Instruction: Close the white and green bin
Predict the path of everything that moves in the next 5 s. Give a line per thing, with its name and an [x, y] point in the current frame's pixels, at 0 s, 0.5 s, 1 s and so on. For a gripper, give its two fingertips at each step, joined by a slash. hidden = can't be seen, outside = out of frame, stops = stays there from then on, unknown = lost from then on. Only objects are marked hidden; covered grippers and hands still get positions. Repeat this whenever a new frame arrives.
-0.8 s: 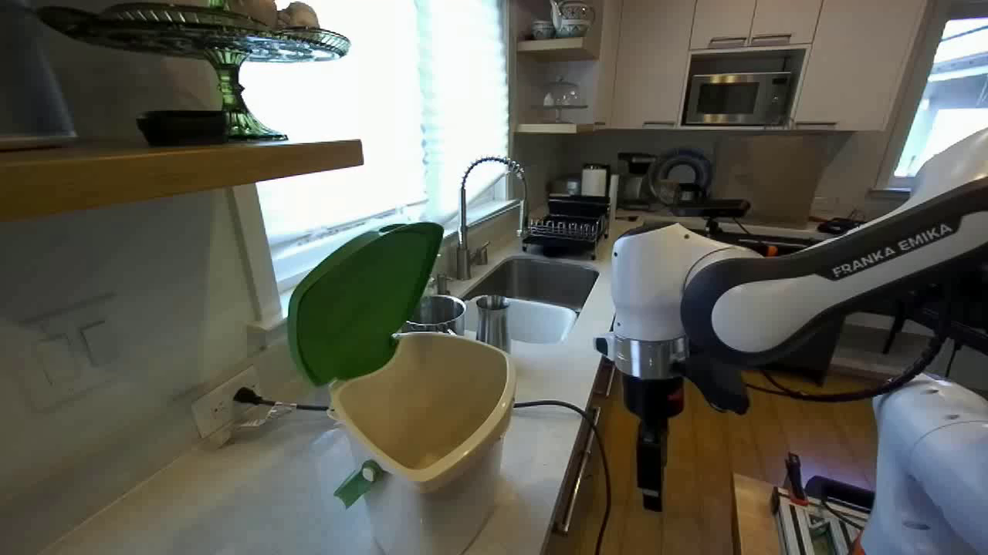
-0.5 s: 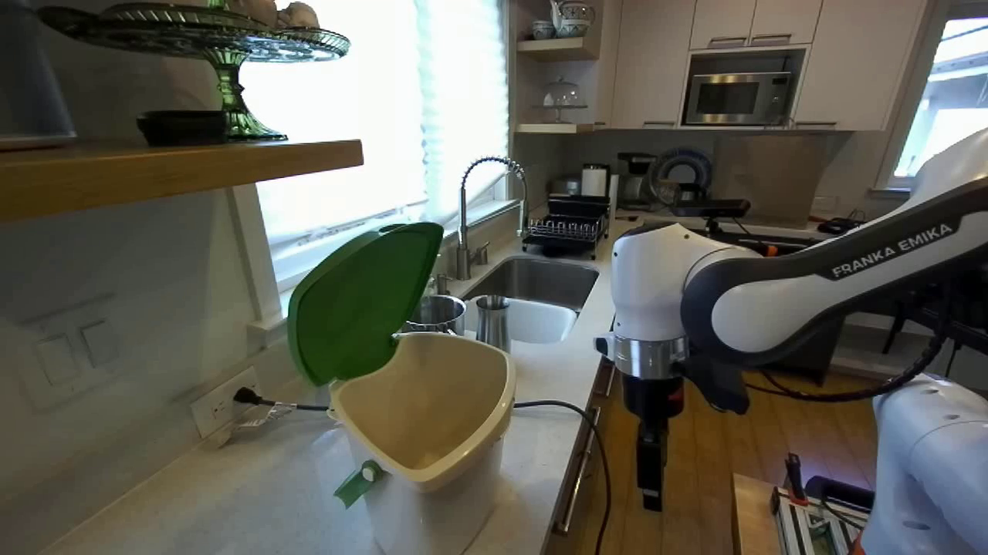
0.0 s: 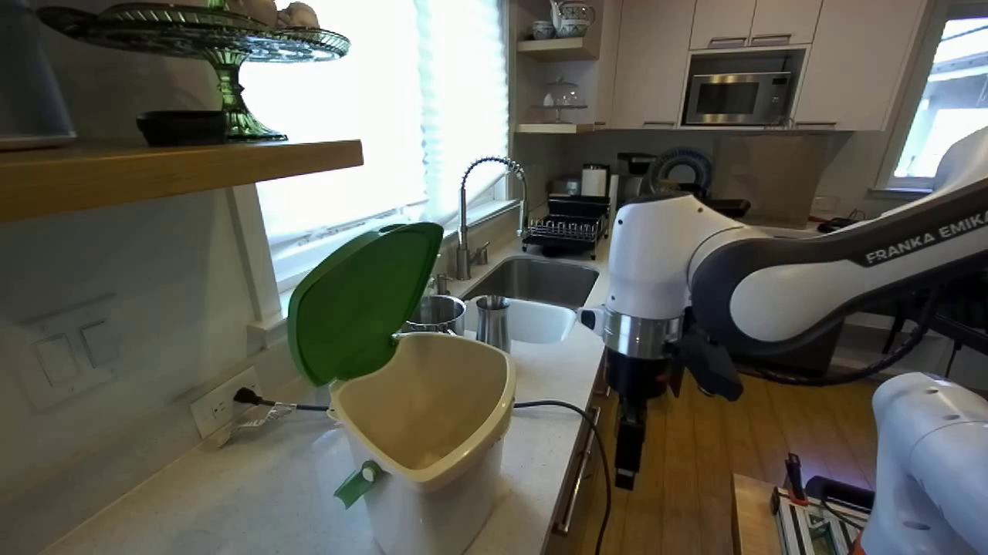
green bin lid: [363, 302] [363, 302] [363, 302] [363, 302] [363, 302] [363, 302] [380, 330] [402, 365] [423, 399] stops
gripper: [630, 443]/[627, 486] [537, 374]/[531, 421] [499, 347]/[490, 394] [458, 262]/[438, 292] [425, 196]/[390, 211] [387, 192]/[345, 202] [372, 202]/[330, 214] [405, 224]/[367, 241] [430, 232]/[394, 251] [457, 240]/[426, 258] [486, 277]/[459, 296]

